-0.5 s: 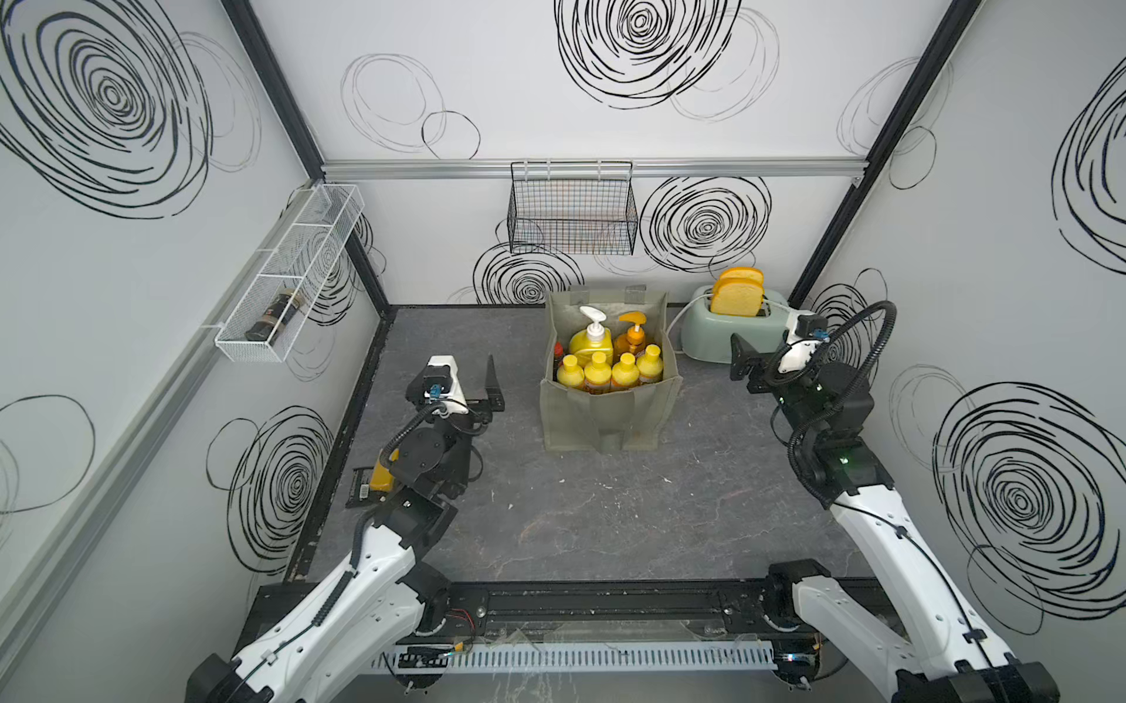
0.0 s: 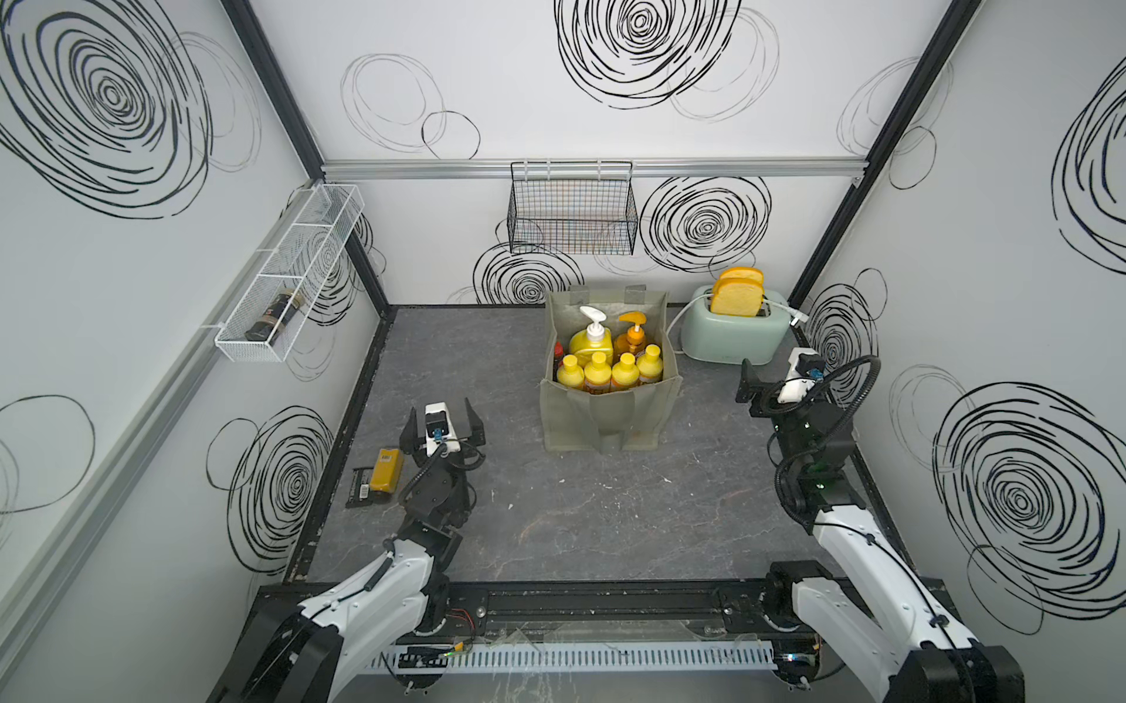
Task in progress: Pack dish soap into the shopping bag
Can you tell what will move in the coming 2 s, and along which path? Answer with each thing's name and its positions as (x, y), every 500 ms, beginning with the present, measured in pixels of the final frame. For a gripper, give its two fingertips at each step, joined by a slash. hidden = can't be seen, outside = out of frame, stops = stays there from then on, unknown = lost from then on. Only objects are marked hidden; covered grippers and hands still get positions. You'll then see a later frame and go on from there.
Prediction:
robot's left gripper: (418, 401)/(467, 395) (407, 399)/(456, 394) (423, 399)/(469, 400) (435, 401)/(478, 406) (440, 389)/(481, 395)
robot's right gripper: (746, 361)/(796, 363) (745, 377)/(793, 382) (749, 384)/(795, 393) (740, 395)/(783, 403) (730, 399)/(771, 404)

